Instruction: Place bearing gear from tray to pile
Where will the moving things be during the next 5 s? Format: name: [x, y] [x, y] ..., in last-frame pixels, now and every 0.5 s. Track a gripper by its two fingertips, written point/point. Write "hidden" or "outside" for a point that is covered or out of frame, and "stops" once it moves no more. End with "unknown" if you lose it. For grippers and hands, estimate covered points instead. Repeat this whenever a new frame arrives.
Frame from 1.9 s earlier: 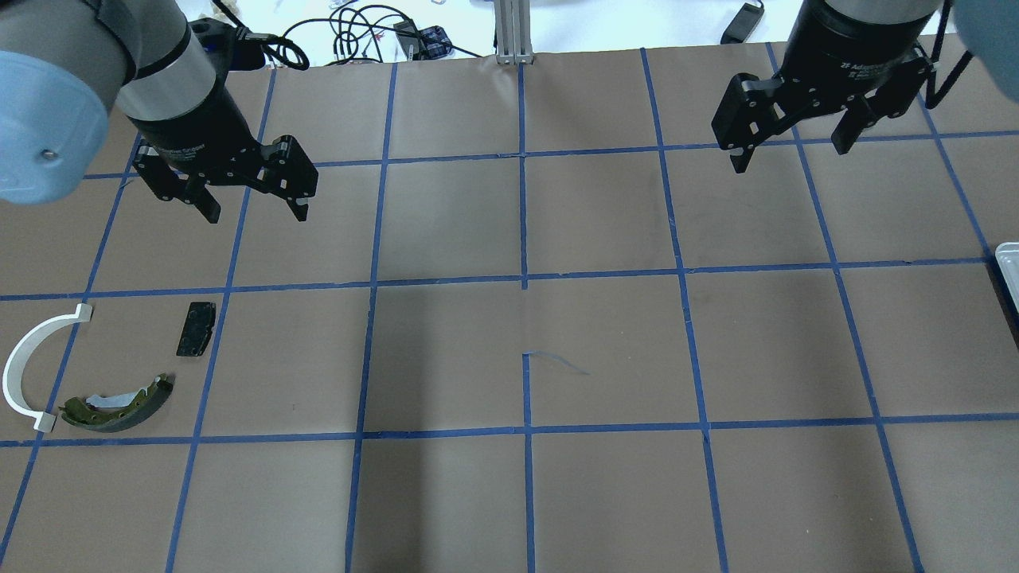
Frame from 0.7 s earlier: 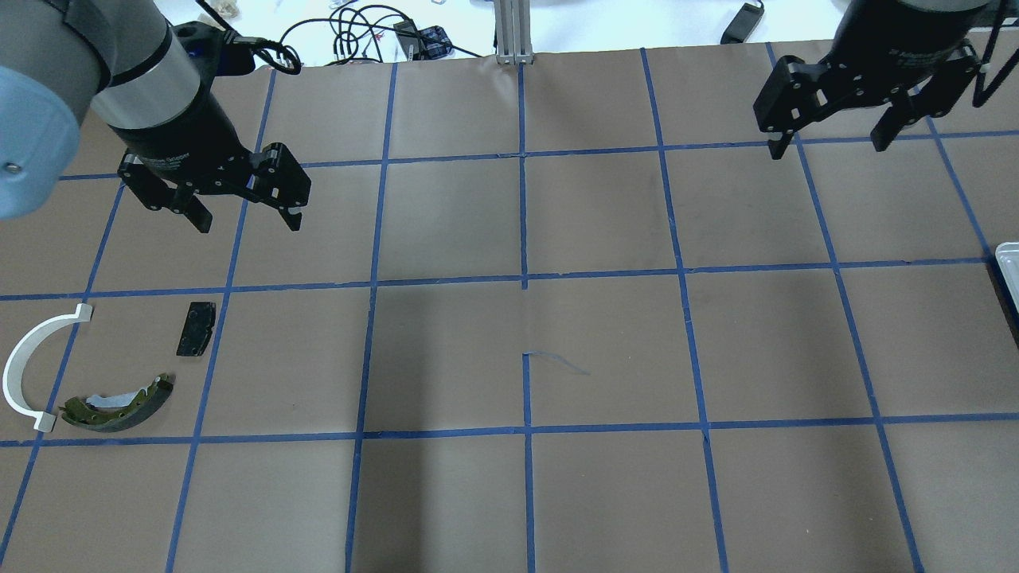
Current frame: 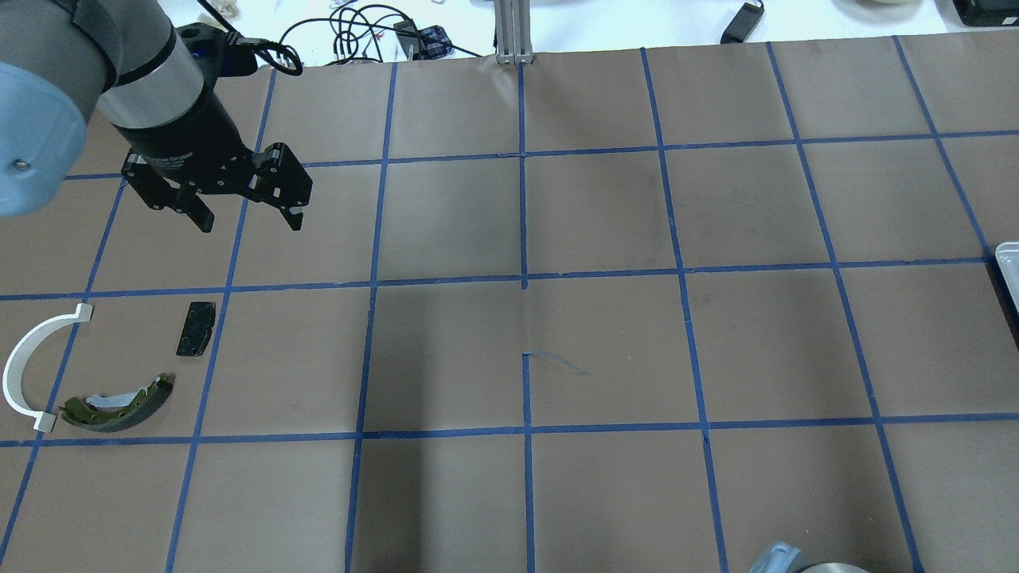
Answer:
small black bearing gear: hidden hidden hidden hidden hidden hidden hidden hidden hidden [728, 207] [616, 241]
robot's right gripper: outside outside outside outside outside outside outside outside outside [824, 197]/[835, 197] [614, 243]/[624, 241]

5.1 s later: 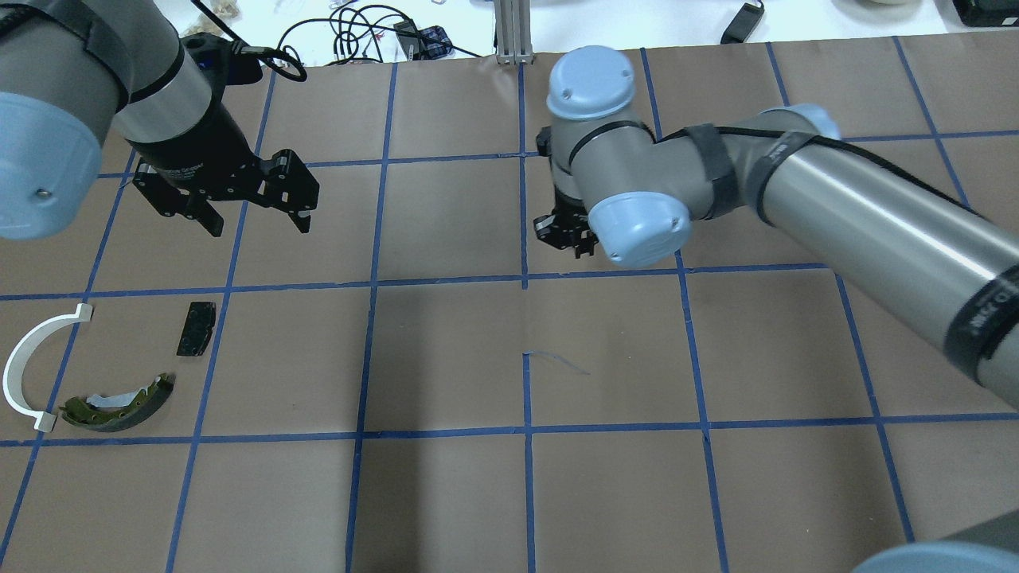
small black bearing gear: [584, 250] hidden [494, 298] [494, 298] [494, 298] [494, 298] [494, 298] [494, 298] [494, 298] [492, 296] [433, 256]
robot's left gripper: [223, 228]/[303, 225] [223, 229]/[303, 227] [226, 227]/[305, 224] [258, 229]/[332, 223] [370, 246]/[436, 239] [447, 274]/[506, 265] [464, 295]/[519, 288] [471, 303]/[513, 298] [476, 305]/[508, 302] [487, 301]/[495, 300] [452, 265]/[460, 265]
robot's right gripper: [587, 254]/[597, 252] [505, 292]/[513, 290] [518, 268]/[561, 259] [716, 192]/[778, 175] [921, 188]/[989, 175] outside outside outside outside outside outside

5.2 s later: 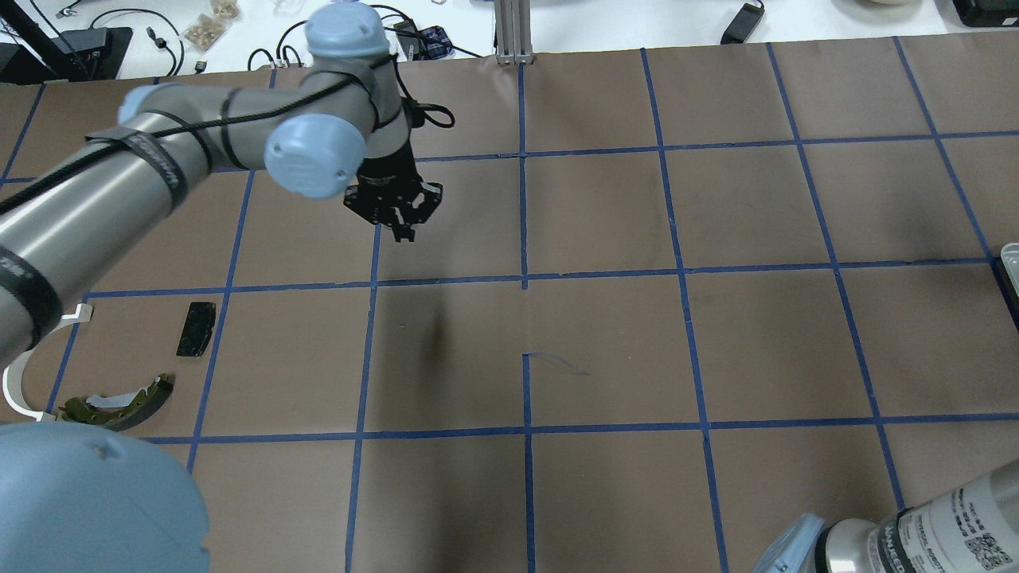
small black bearing gear: [404, 236] [322, 220] [233, 261] [133, 307] [135, 320] [139, 331] stops
small black bearing gear: hidden hidden hidden [629, 215] [565, 255] [503, 294] stops
robot's left gripper: [400, 238]/[409, 238] [252, 226]/[262, 227] [151, 271]/[159, 272] [122, 314]/[130, 315] [124, 329]/[132, 330] [130, 332]/[138, 333] [119, 325]/[152, 330] [128, 283]/[182, 293] [221, 238]/[280, 242] [338, 239]/[397, 240] [420, 262]/[477, 266]
robot's right gripper: outside [977, 200]/[995, 198] [765, 186]/[783, 186] [602, 227]/[618, 229] [505, 288]/[519, 290] [503, 271]/[548, 273] [660, 197]/[727, 188] [729, 155]/[816, 148] [703, 164]/[793, 149] [707, 170]/[797, 152] [725, 164]/[816, 149]

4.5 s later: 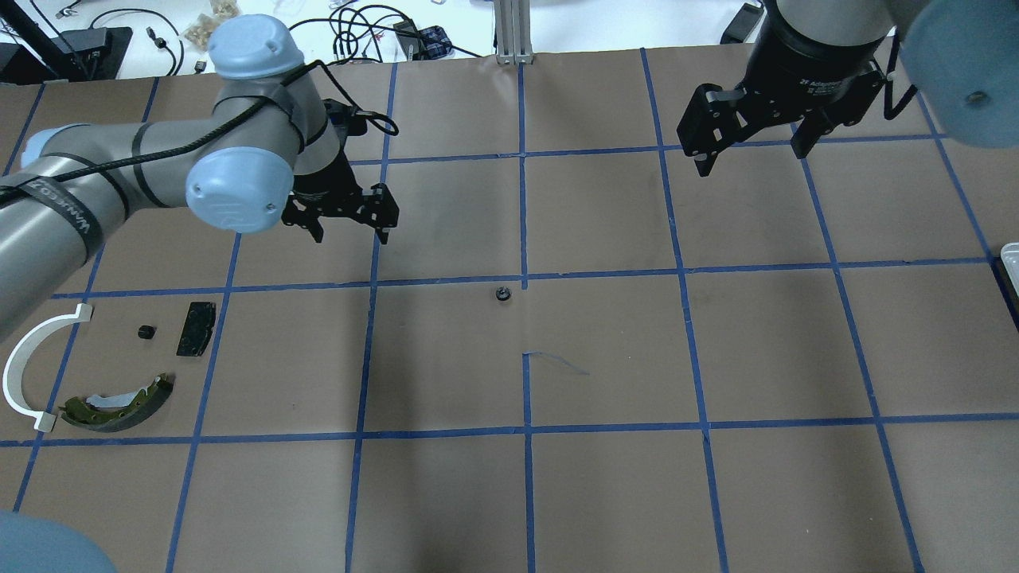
small black bearing gear: [503, 294] [503, 294] [503, 294] [503, 294] [502, 293] [495, 281] [438, 238] [345, 217] [225, 227] [132, 259] [107, 286]
robot's left gripper: [346, 241]/[405, 242] [425, 263]/[482, 268] [463, 282]/[518, 288] [473, 288]/[519, 293] [480, 290]/[515, 294] [487, 282]/[501, 283] [436, 235]/[450, 235] [334, 215]/[349, 215] [220, 218]/[235, 219] [98, 263]/[112, 262] [95, 284]/[109, 284]
robot's right gripper: [708, 170]/[798, 152] [727, 163]/[819, 147] [736, 151]/[830, 146] [744, 147]/[840, 147] [748, 147]/[844, 146] [746, 149]/[841, 150] [744, 142]/[841, 149] [745, 148]/[843, 156] [743, 153]/[841, 159] [736, 155]/[833, 162] [734, 163]/[831, 169]

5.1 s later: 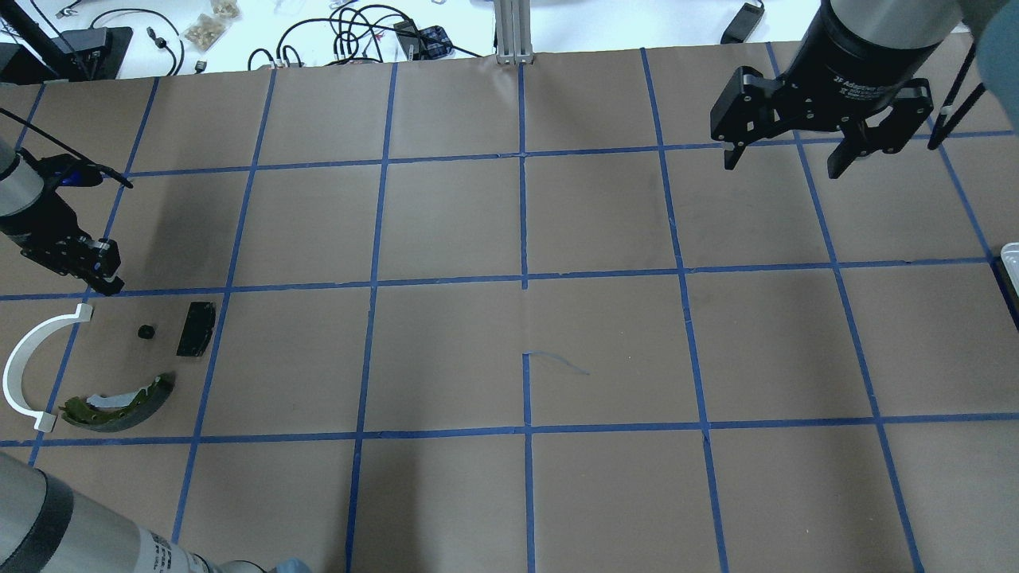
small black bearing gear: [110, 288] [124, 307] [125, 321] [130, 332] stops
robot's left gripper: [99, 286]/[112, 286] [115, 306]/[127, 307] [115, 321]/[128, 322] [122, 331]/[134, 332] [119, 327]/[132, 329] [97, 317]/[143, 322] [106, 268]/[156, 277] [150, 207]/[215, 214] [208, 189]/[280, 195] [227, 209]/[306, 219] [219, 224]/[300, 234]

